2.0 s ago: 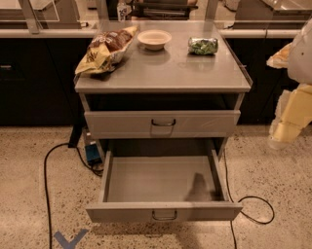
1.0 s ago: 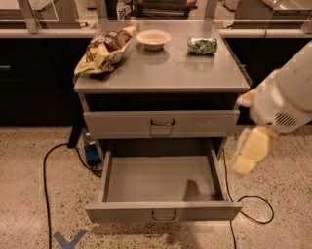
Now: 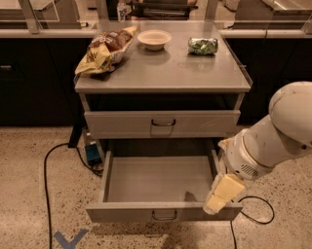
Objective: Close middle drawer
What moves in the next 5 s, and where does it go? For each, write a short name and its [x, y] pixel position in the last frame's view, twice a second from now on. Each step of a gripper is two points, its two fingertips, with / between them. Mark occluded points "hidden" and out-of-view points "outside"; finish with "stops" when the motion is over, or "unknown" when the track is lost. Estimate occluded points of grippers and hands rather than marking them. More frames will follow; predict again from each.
robot gripper: [219, 144]/[208, 212] [217, 165]/[207, 227] [214, 192]/[205, 247] [202, 204]/[197, 247] [190, 210]/[191, 247] [188, 212]/[188, 247] [186, 214]/[186, 247] [182, 211]/[178, 247] [178, 210]/[175, 247] [177, 211]/[174, 247] [180, 215]/[175, 247]

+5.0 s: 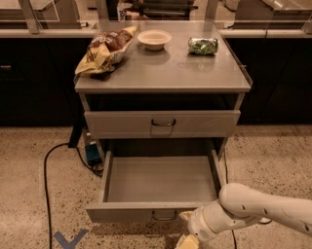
grey drawer with black handle: [163, 182] [163, 182] [163, 181] [163, 179] [162, 174] [162, 173] [162, 173] [162, 168] [162, 168] [161, 162] [161, 157]
robot gripper: [180, 215]/[175, 247] [175, 209]/[168, 247] [175, 207]/[167, 247] [177, 204]/[168, 247] [179, 196]/[168, 240] [180, 196]/[170, 238] [181, 196]/[171, 236] [187, 188]/[174, 228] [186, 189]/[173, 229] [182, 182]/[171, 218] [179, 174]/[168, 208]

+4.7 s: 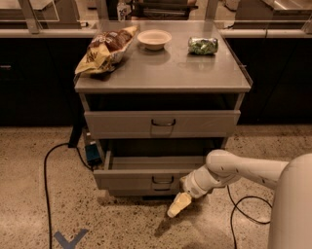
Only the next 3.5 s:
grey drawer with black handle: [161, 160] [161, 156] [161, 152] [161, 152] [161, 152] [161, 151] [161, 149] [160, 147]
robot gripper: [181, 179]/[170, 214] [178, 172]/[167, 205] [175, 164]/[164, 196] [175, 165]/[163, 198] [175, 166]/[164, 198] [176, 166]/[165, 195] [178, 161]/[165, 190] [179, 159]/[166, 187]

